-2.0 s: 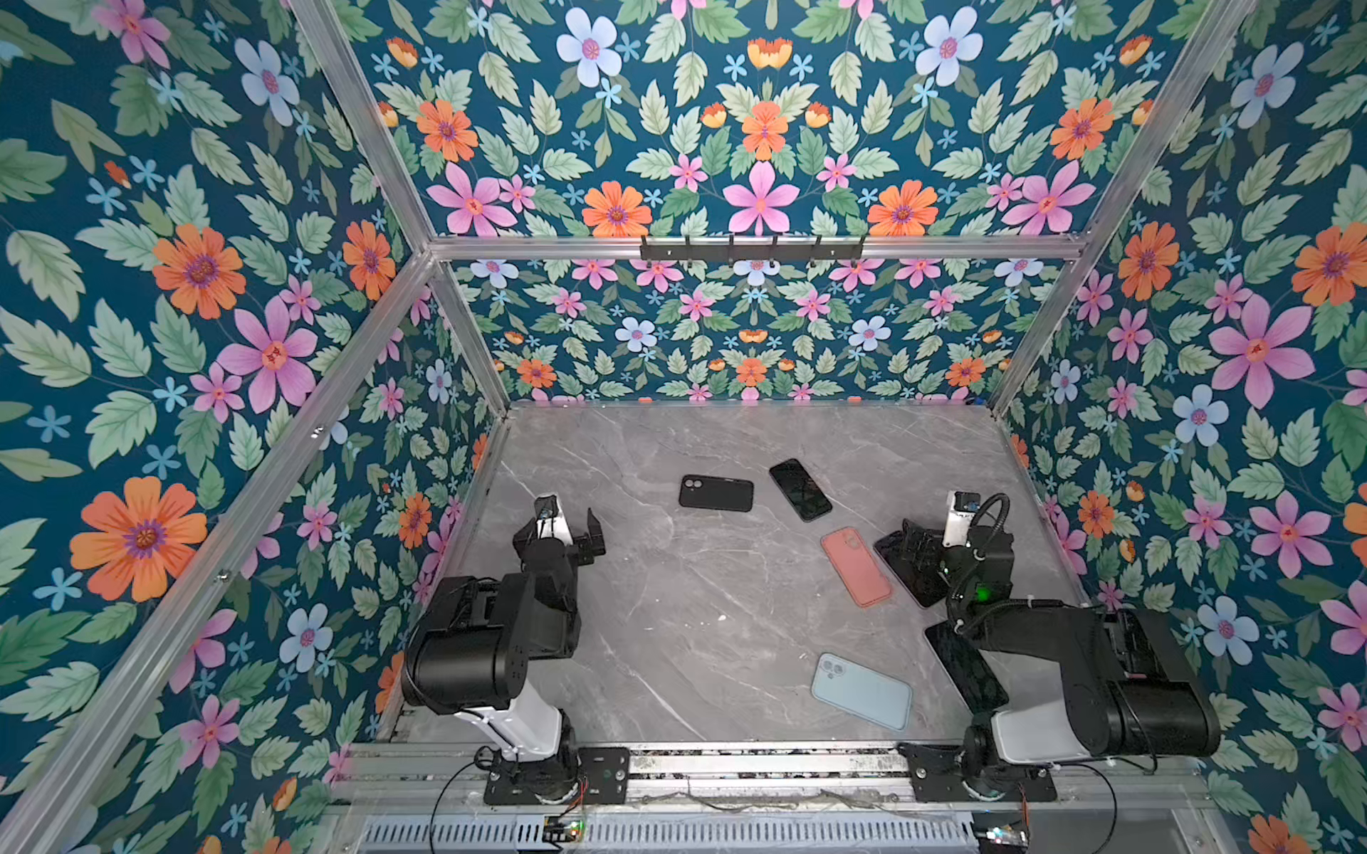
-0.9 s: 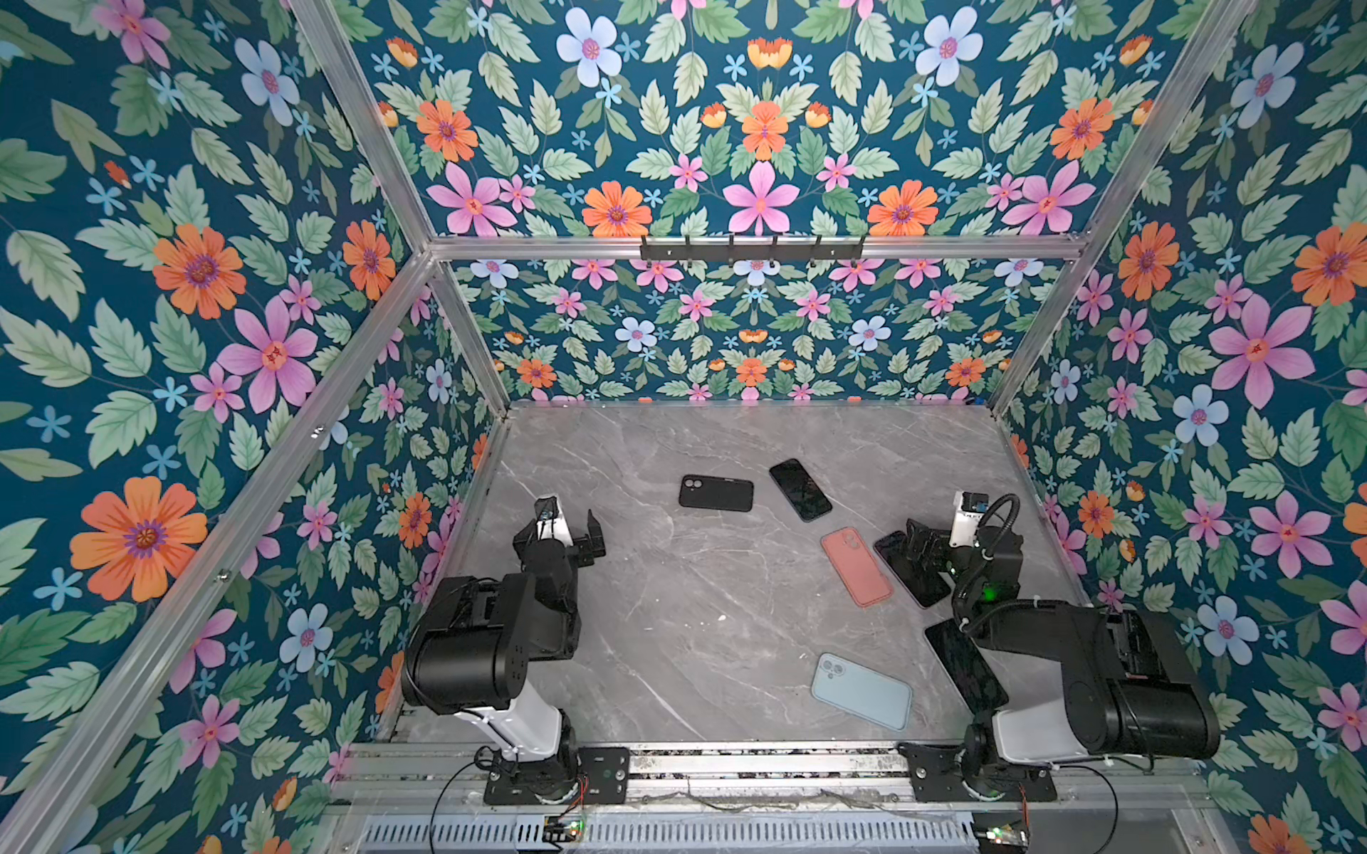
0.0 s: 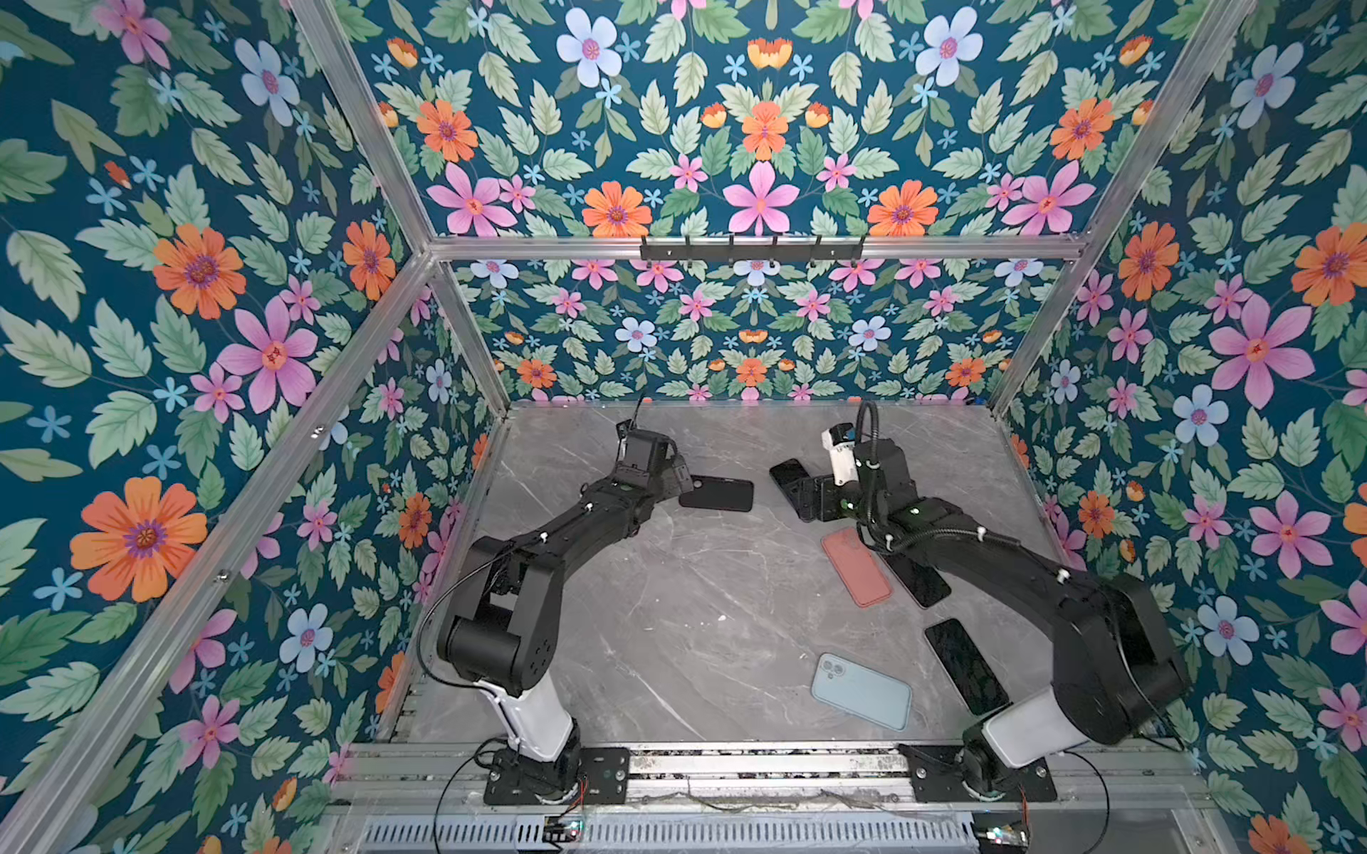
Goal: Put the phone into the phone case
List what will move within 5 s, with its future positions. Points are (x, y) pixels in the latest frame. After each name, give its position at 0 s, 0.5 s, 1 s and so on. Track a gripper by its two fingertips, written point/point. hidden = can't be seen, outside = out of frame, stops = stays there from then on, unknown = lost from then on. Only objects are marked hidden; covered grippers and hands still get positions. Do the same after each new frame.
black phone case: (715, 493) (715, 493) (715, 493) (715, 493) (714, 502) (709, 505) (718, 520) (737, 560) (744, 582) stops
robot's left gripper: (632, 484)/(677, 468) (672, 504)/(698, 491) (674, 512)/(697, 500) (674, 506)/(691, 496) (686, 504)/(699, 497) (681, 519)/(696, 509) (673, 533)/(690, 522) (682, 557)/(700, 546) (688, 569)/(707, 558) (690, 556)/(713, 545) (717, 504)/(747, 494)
robot's right gripper: (788, 488)/(831, 480) (752, 498)/(790, 493) (733, 482)/(762, 480) (719, 474)/(743, 474) (732, 505)/(744, 504) (731, 513)/(735, 513) (738, 521)/(738, 521) (772, 576)/(773, 576) (767, 601)/(776, 600) (763, 577)/(782, 574) (780, 515)/(808, 505)

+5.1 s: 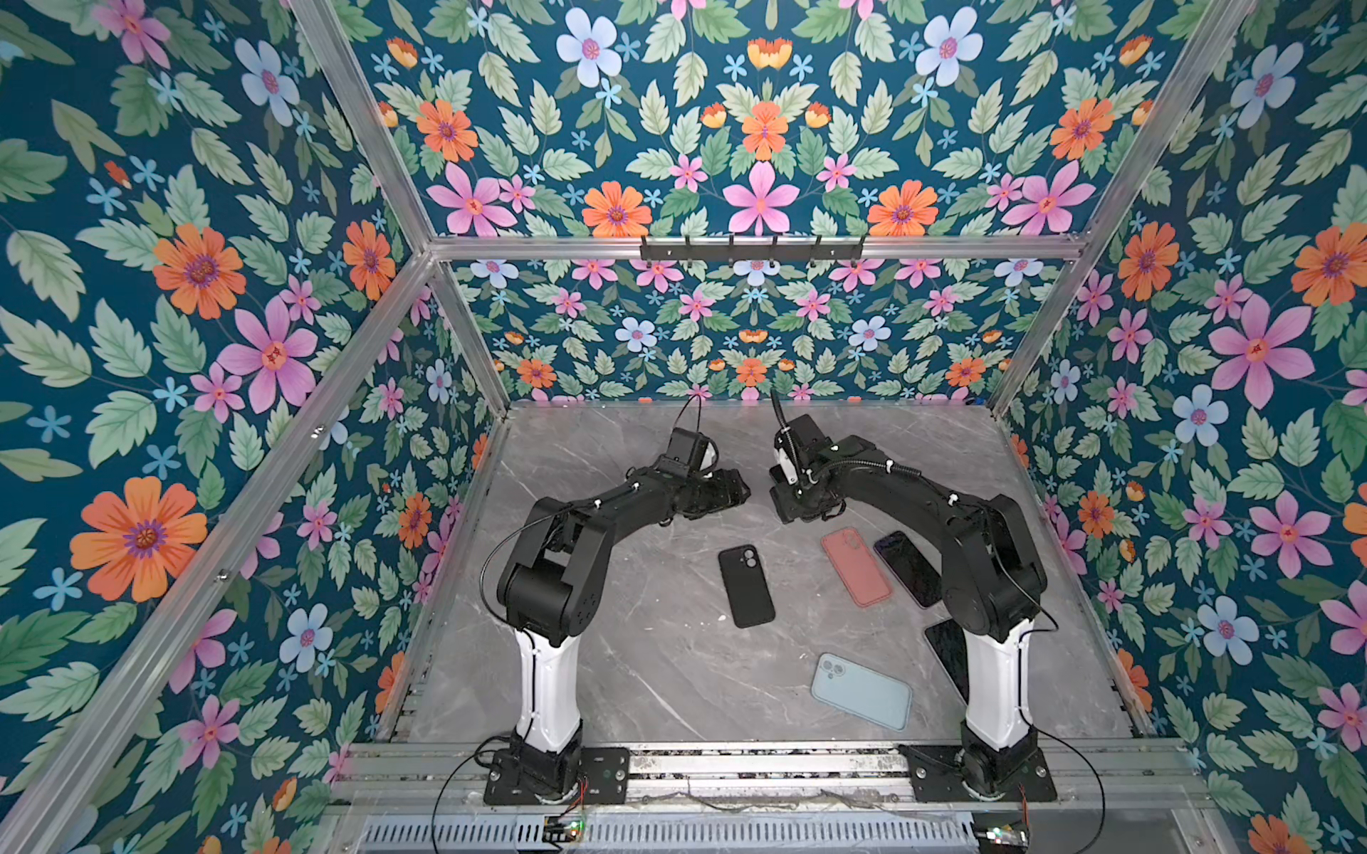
black smartphone: (801, 489) (801, 489) (802, 489) (801, 490) (792, 497) (781, 504) (779, 505) (777, 510) (776, 513) (781, 507) (785, 505)
robot's left gripper: (718, 502)/(748, 492) (715, 499)/(750, 488) (711, 504)/(748, 491) (712, 501)/(748, 486) (729, 491)/(757, 475) (746, 484)/(758, 474) stops
robot's right gripper: (782, 511)/(811, 500) (787, 503)/(825, 490) (791, 507)/(827, 495) (796, 505)/(825, 495) (784, 517)/(813, 510) (775, 522)/(803, 516) (773, 522)/(801, 516) (773, 522)/(801, 516) (787, 511)/(822, 509) (794, 529)/(812, 552) (819, 514)/(831, 539)

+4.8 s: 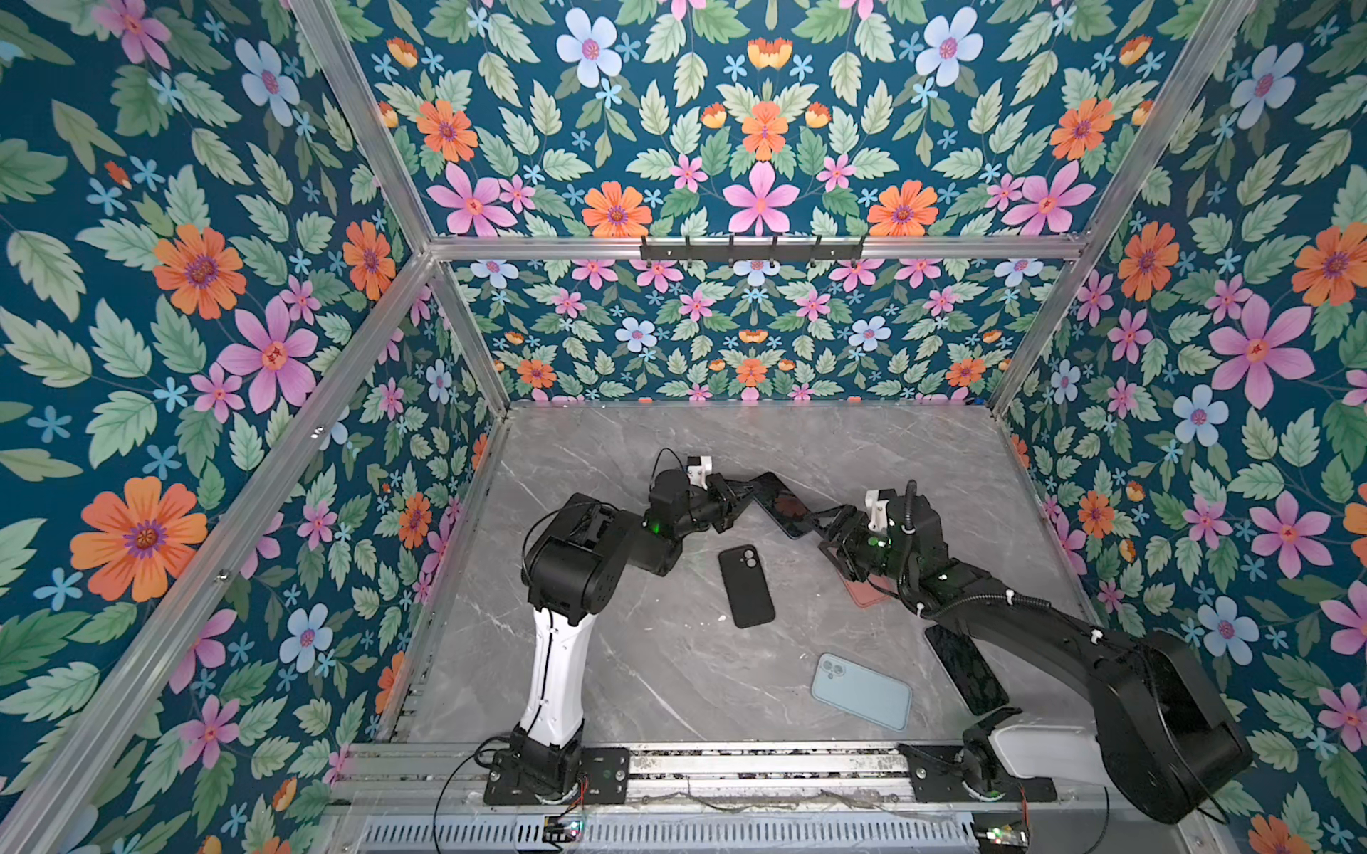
black smartphone: (784, 504) (787, 506) (790, 499) (792, 497) (804, 496) (814, 497) (814, 501) (814, 502) (811, 497) (809, 501) (807, 513)
robot's left gripper: (756, 484)/(756, 482) (760, 489)/(760, 487) (764, 481)/(764, 479) (764, 478)/(764, 477) (775, 478)/(775, 475) (787, 476)/(787, 474) (785, 481)/(785, 479) (785, 482)/(785, 480) (783, 482)/(783, 480) (787, 487)/(789, 474) (760, 502)/(769, 479)
robot's right gripper: (807, 516)/(820, 542) (824, 524)/(839, 549) (820, 529)/(835, 554) (817, 529)/(831, 555) (822, 541)/(833, 567) (833, 523)/(838, 547) (836, 513)/(838, 527) (832, 513)/(833, 522) stops

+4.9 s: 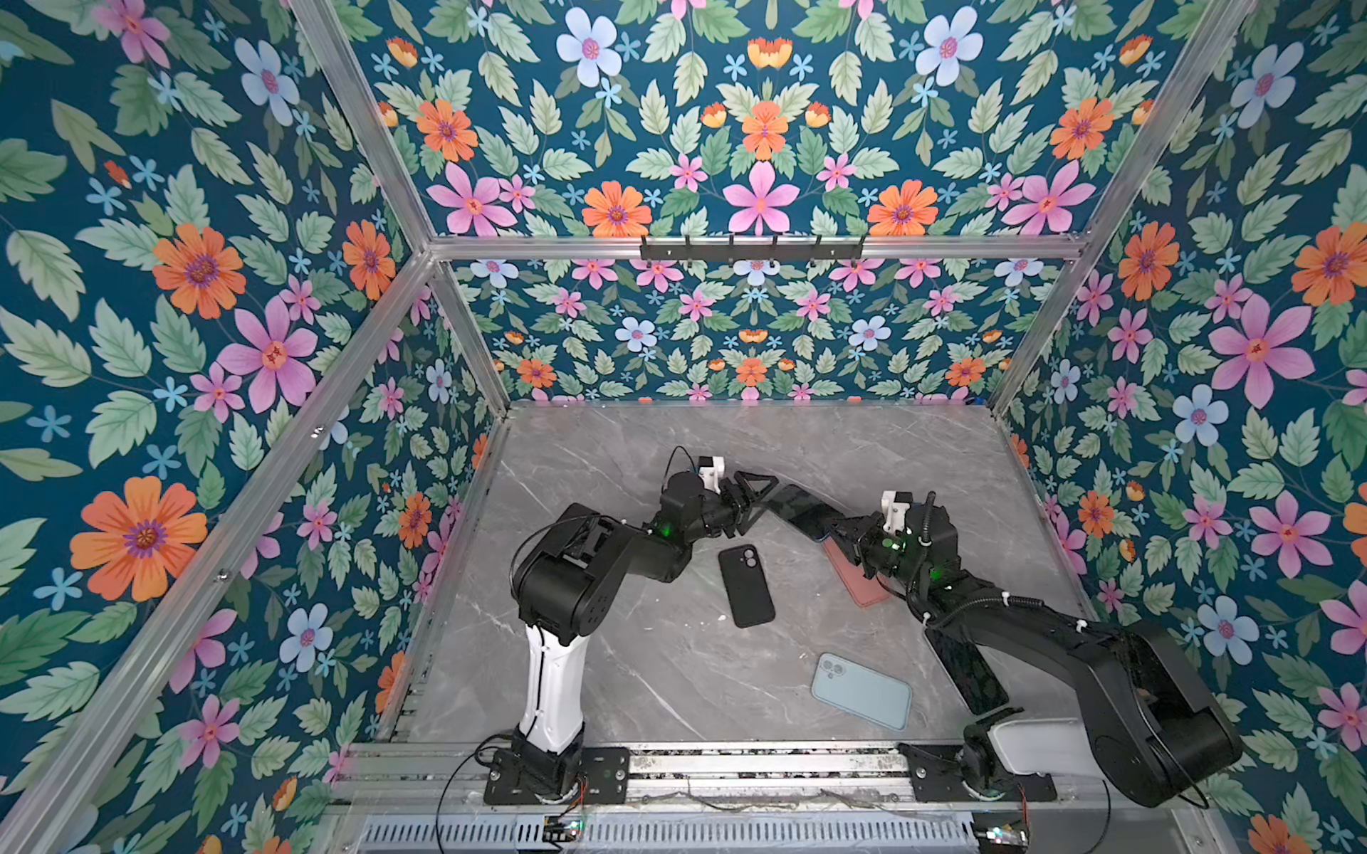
black smartphone: (807, 512) (807, 517) (807, 528) (799, 534) (804, 534) (809, 532) (798, 543) (780, 559) (764, 560) (749, 560) (741, 566)
robot's left gripper: (765, 500)/(774, 478) (735, 495)/(759, 483) (709, 528)/(738, 526) (712, 543)/(739, 550) (728, 542)/(748, 550) (729, 550)/(739, 554) (718, 558)/(722, 560) (699, 574)/(702, 574) (686, 567)/(701, 564) (692, 556)/(708, 550) (695, 562)/(711, 555)
robot's right gripper: (826, 521)/(827, 523) (827, 524)/(828, 527) (827, 533)/(828, 535) (820, 540)/(822, 541) (828, 538)/(830, 540) (832, 539)/(833, 541) (821, 546)/(823, 548) (803, 557)/(804, 559) (777, 559)/(778, 561) stops

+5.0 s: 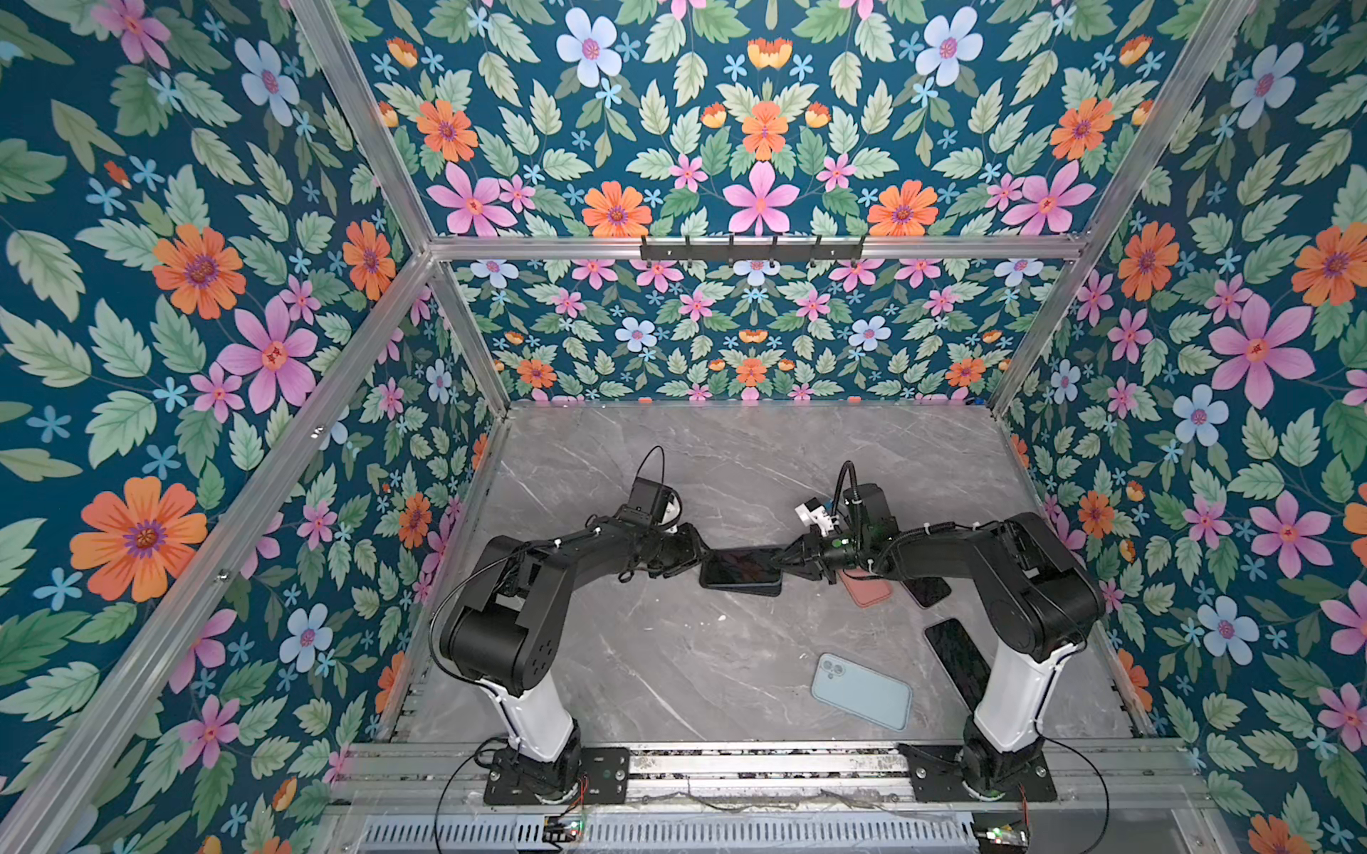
robot's right gripper: (772, 562)/(773, 564) (770, 567)/(771, 568) (764, 573)/(766, 575) (759, 578)/(760, 579) (759, 576)/(761, 578) (771, 585)/(781, 589) (772, 596)/(788, 601) (767, 600)/(778, 605) (758, 609)/(768, 614) (769, 593)/(793, 596) (766, 587)/(790, 588)

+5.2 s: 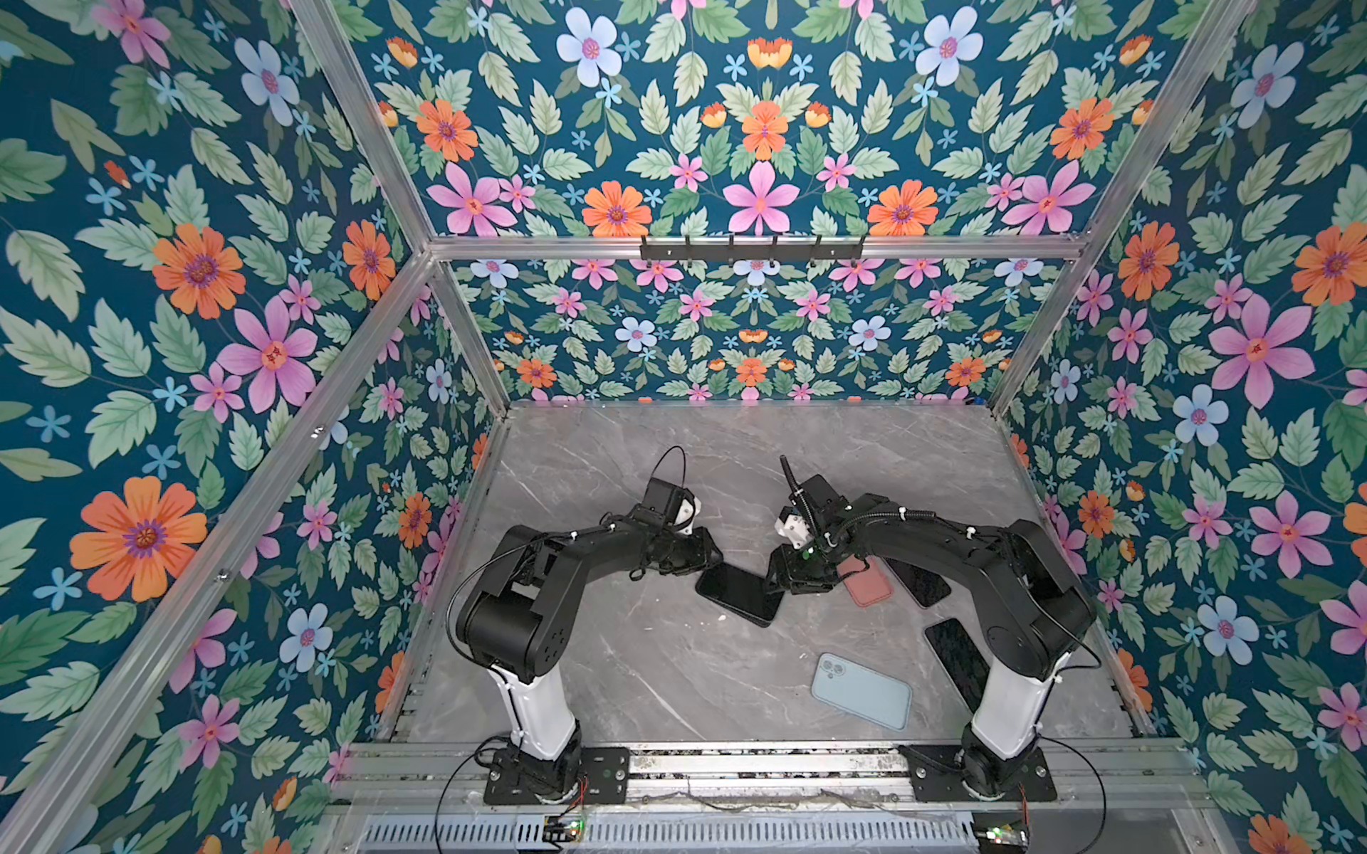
robot's left gripper: (707, 564)/(720, 560) (703, 568)/(711, 567) (696, 572)/(710, 569) (700, 575)/(715, 572) (701, 576)/(714, 574) (683, 584)/(702, 580) (694, 621)/(719, 613) (715, 606)/(730, 600) (718, 594)/(730, 590) (733, 624)/(740, 621) (720, 629)/(731, 625)
robot's right gripper: (765, 588)/(790, 590) (761, 593)/(786, 595) (764, 599)/(787, 601) (758, 621)/(779, 623) (751, 621)/(770, 623) (750, 619)/(770, 620) (752, 582)/(778, 581) (750, 605)/(772, 605) (749, 623)/(769, 626) stops

